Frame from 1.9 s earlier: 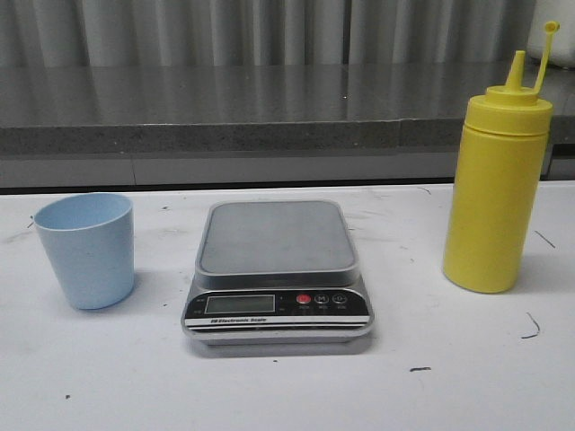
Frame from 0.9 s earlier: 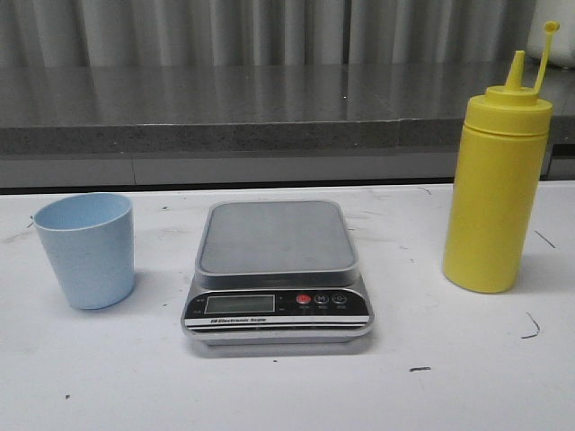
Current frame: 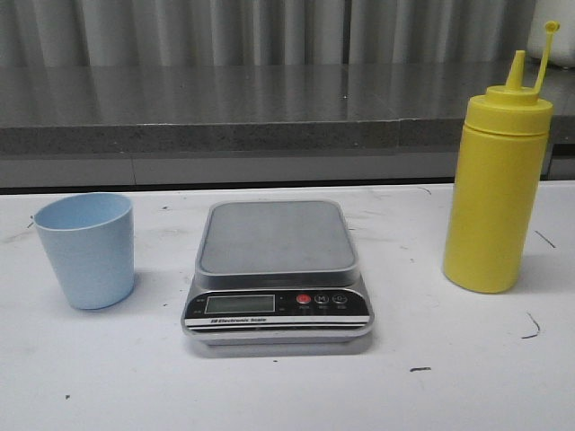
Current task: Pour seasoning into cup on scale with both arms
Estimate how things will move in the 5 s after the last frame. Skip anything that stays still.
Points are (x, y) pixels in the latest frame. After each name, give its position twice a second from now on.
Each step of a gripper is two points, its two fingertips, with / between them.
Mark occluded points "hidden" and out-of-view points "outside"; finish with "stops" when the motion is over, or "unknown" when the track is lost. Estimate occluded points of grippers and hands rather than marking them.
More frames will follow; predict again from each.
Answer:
light blue cup: (87, 250) (87, 250) (87, 250) (87, 250) (87, 250) (86, 240) (82, 217) (171, 131) (241, 173) (271, 190) (271, 189)
robot's left gripper: outside outside outside (0, 84)/(78, 88) (90, 177)/(146, 189) (110, 245)/(147, 257) (117, 245)/(120, 246) (200, 129)/(202, 130) (302, 186)/(304, 186) (301, 197)/(308, 200) (278, 188)/(324, 206)

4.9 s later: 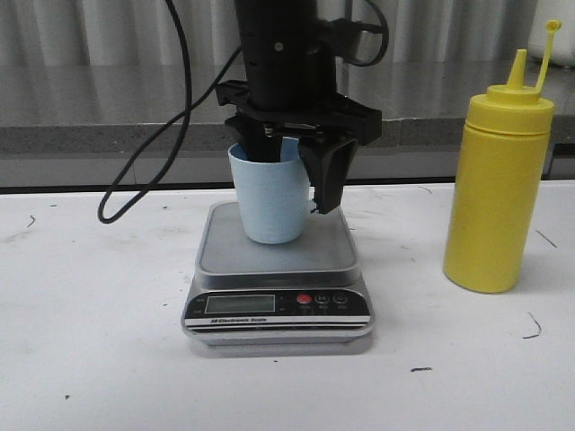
robot's left gripper: (280, 189)/(323, 207) (275, 135)/(323, 150) (269, 18)/(292, 21) (128, 32)/(128, 32) outside outside outside stops
robot's right gripper: outside outside outside outside outside outside outside outside (525, 203)/outside (487, 257)/(558, 252) (462, 249)/(528, 245)

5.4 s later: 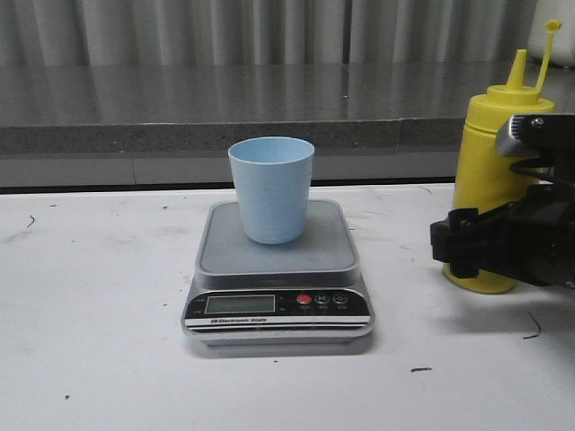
yellow squeeze bottle: (497, 184) (499, 179) (494, 151) (434, 104) (407, 73) (392, 78) (388, 77) (410, 65) (448, 61) (468, 95) (467, 119)
robot's right gripper: (441, 239)/(503, 236) (446, 243)/(500, 241) (450, 221)/(503, 206) (431, 180)/(465, 140) (421, 140)/(438, 92) (437, 125)/(440, 73) (412, 116)/(414, 64) (434, 136)/(455, 90) (432, 103)/(484, 88) (439, 168)/(493, 161) (424, 168)/(476, 160)

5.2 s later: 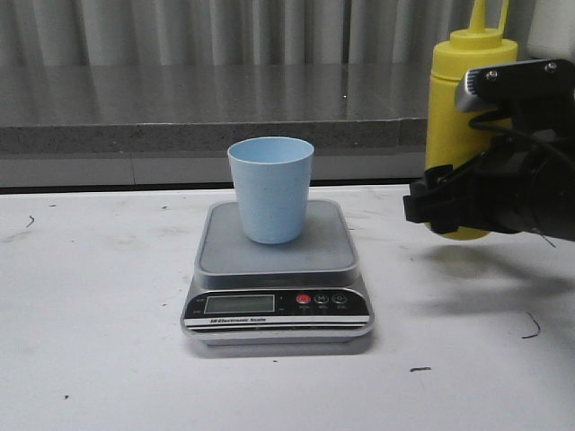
yellow squeeze bottle: (467, 130) (466, 148) (466, 166) (467, 175) (468, 178) (473, 181) stops
robot's right gripper: (420, 192)/(470, 183) (417, 231)/(467, 222) (417, 230)/(467, 224) (417, 230)/(467, 224) (422, 236)/(474, 230) (419, 242)/(471, 233) (421, 254)/(479, 244) (461, 246)/(527, 236) (567, 110)/outside outside outside

